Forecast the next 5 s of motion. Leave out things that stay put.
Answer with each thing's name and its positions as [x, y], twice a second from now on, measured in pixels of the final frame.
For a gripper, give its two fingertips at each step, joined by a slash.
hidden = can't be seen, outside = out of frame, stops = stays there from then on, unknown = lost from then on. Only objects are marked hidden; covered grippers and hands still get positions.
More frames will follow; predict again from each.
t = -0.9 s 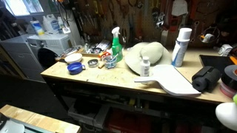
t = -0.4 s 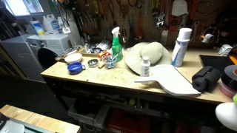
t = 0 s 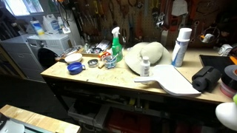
gripper: [20, 31]/[9, 35] [24, 31]/[14, 34] [48, 40]/[43, 38] [50, 41]/[45, 39] [62, 40]/[58, 39] [74, 35]/[68, 35] [76, 40]/[69, 39] [73, 44]/[66, 43] [73, 50]/[70, 50] [75, 52]/[73, 52] [77, 53]/[74, 53]

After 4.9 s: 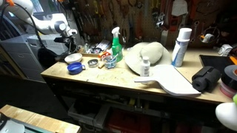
small pale object: [74, 51] [74, 51] [74, 51] [75, 49] [74, 48] [72, 49] [71, 56] [73, 57] stops
gripper: [76, 53]/[74, 52] [77, 53]/[74, 53] [77, 53]/[76, 53] [76, 53]/[76, 53] [77, 49]/[77, 49] [74, 50]/[74, 50] [73, 56]/[73, 56] [75, 55]/[72, 56] [74, 44]/[66, 45] stops

